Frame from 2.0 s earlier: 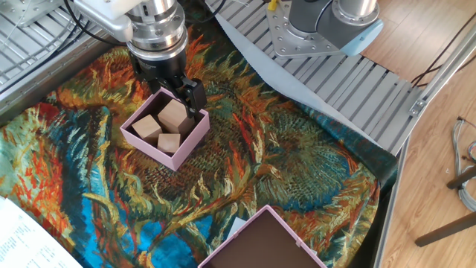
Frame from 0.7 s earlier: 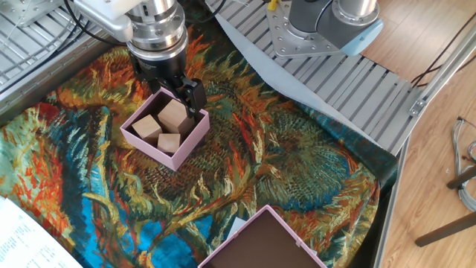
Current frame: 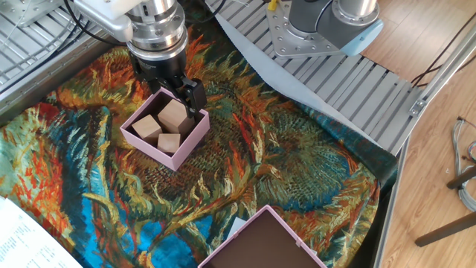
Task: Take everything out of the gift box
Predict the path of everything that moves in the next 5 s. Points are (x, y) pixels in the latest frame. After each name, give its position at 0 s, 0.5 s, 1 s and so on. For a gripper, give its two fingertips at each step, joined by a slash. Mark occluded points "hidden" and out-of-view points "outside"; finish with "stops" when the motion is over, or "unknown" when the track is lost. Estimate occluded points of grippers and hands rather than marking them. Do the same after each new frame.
gripper: (191, 112)/(158, 90) (175, 105)/(174, 104) (154, 116)/(154, 115) (151, 115)/(150, 114) (154, 115)/(148, 112) (160, 119)/(142, 111) (165, 119)/(145, 113) (168, 119)/(150, 113) (166, 120)/(148, 114) (164, 115)/(140, 103) (174, 111)/(145, 101)

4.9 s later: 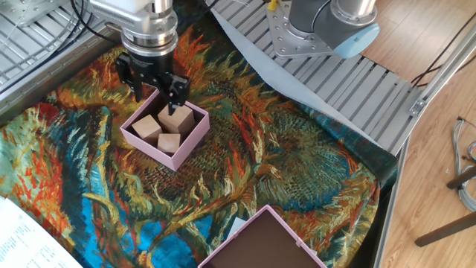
gripper: (171, 112)/(142, 100) (180, 111)/(149, 102) (179, 115)/(149, 104) (178, 119)/(149, 108) (176, 122)/(148, 111) (176, 124)/(146, 112) (177, 121)/(148, 111) (185, 120)/(158, 110) (185, 123)/(159, 112) (180, 123)/(154, 111) (178, 122)/(151, 111)

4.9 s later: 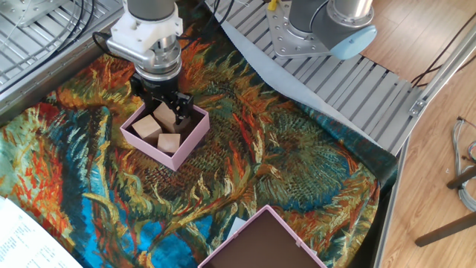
large wooden block: (171, 117) (171, 117) (171, 117) (171, 116) (170, 113) (177, 108) (185, 106) (197, 112) (206, 121) (212, 130) (215, 137)
gripper: (178, 122)/(152, 110) (177, 123)/(150, 112) (178, 123)/(154, 111) (177, 123)/(163, 117) (175, 117)/(162, 111) (183, 112)/(169, 106) (193, 110)/(178, 103) (205, 117)/(190, 109) (214, 126)/(200, 118) (218, 133)/(204, 125) (220, 142)/(206, 133)

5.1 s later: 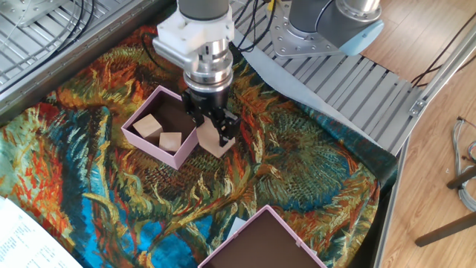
large wooden block: (216, 138) (213, 144) (211, 148) (210, 150) (210, 152) stops
gripper: (220, 142)/(206, 133) (219, 147)/(206, 139) (217, 154)/(200, 143) (219, 157)/(197, 144) (221, 158)/(195, 143) (223, 159)/(193, 142) (224, 159)/(194, 143) (222, 150)/(195, 137) (213, 135)/(186, 124) (195, 122)/(166, 113) (184, 113)/(154, 109)

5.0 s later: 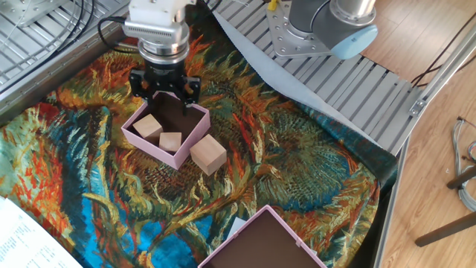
gripper: (184, 112)/(153, 109) (180, 113)/(148, 115) (171, 116)/(139, 121) (165, 124)/(134, 131) (158, 124)/(129, 131) (159, 117)/(130, 126) (161, 111)/(132, 119) (166, 106)/(136, 114) (166, 106)/(137, 115) (168, 110)/(139, 119) (165, 118)/(136, 127)

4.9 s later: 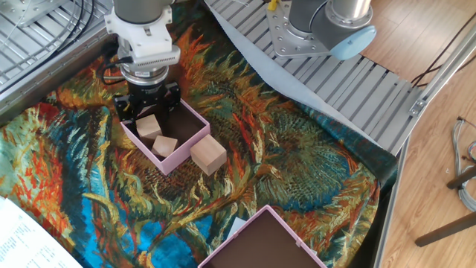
medium wooden block: (149, 129) (147, 130) (148, 130) (155, 129) (161, 124) (165, 112) (174, 98) (182, 90) (188, 86) (187, 87) (183, 90)
gripper: (165, 118)/(136, 126) (164, 123)/(133, 131) (168, 130)/(137, 138) (171, 133)/(150, 138) (172, 128)/(155, 131) (176, 115)/(159, 116) (186, 104)/(170, 104) (194, 96)/(178, 95) (199, 93)/(185, 91) (199, 94)/(186, 91) (191, 98)/(179, 95)

